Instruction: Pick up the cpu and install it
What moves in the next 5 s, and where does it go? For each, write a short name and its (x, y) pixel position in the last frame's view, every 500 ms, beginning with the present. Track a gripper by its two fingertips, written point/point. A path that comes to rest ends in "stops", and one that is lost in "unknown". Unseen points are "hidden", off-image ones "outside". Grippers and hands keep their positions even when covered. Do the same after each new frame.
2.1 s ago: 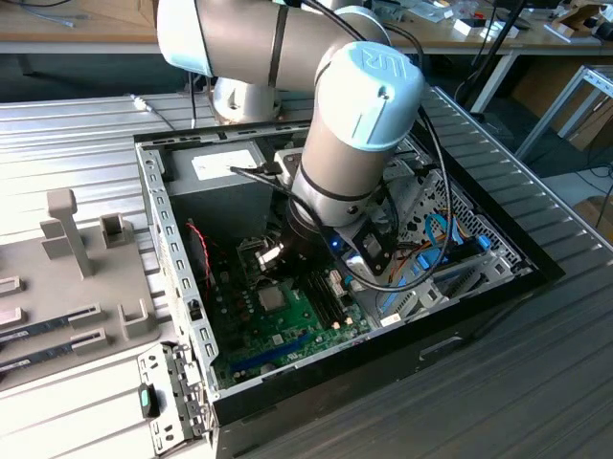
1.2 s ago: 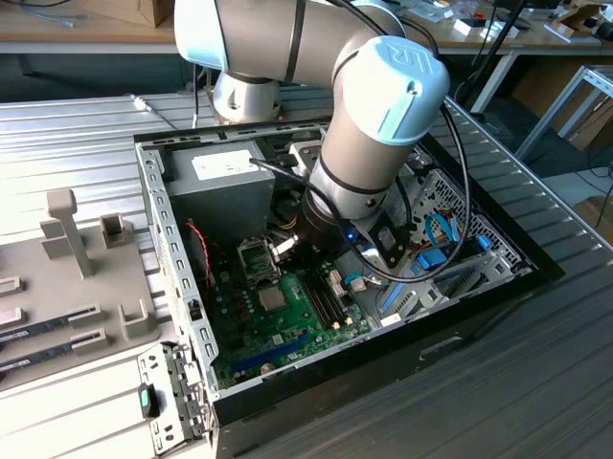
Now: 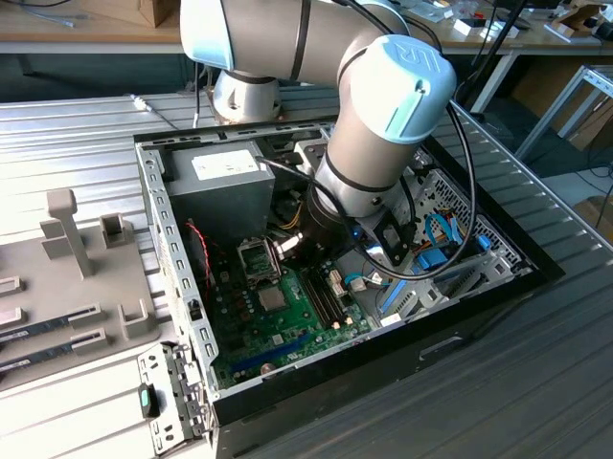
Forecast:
gripper: (306, 274)/(306, 274) (306, 274)/(306, 274) (302, 266)/(302, 266) (299, 258)/(298, 258) (294, 246)/(294, 246) (289, 241)/(289, 241) (285, 238)/(285, 238) (285, 238)/(284, 238) (285, 237)/(284, 237) (283, 238)/(282, 238) (280, 236)/(280, 236)

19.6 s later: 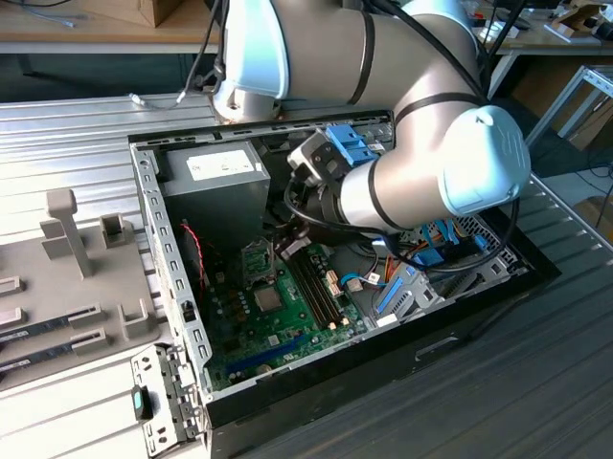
metal CPU socket load plate: (258, 264) (259, 267) (260, 271) (262, 281) (267, 298) stops
gripper: (276, 238)/(276, 239) (278, 241)/(277, 241) (281, 248)/(281, 248) (284, 256)/(284, 256) (286, 257)/(286, 258) (286, 253)/(285, 253) (284, 245)/(284, 245) (284, 239)/(284, 239) (285, 232)/(285, 232) (280, 222)/(279, 222) (277, 222)/(276, 222)

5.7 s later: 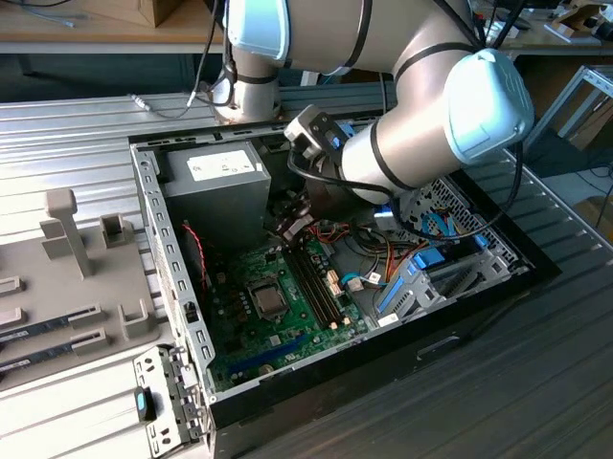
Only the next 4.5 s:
gripper: (273, 225)/(273, 226) (271, 227)/(271, 228) (272, 232)/(271, 232) (275, 243)/(275, 243) (279, 255)/(279, 255) (284, 264)/(283, 264) (285, 264)/(285, 265) (286, 266)/(285, 266) stops

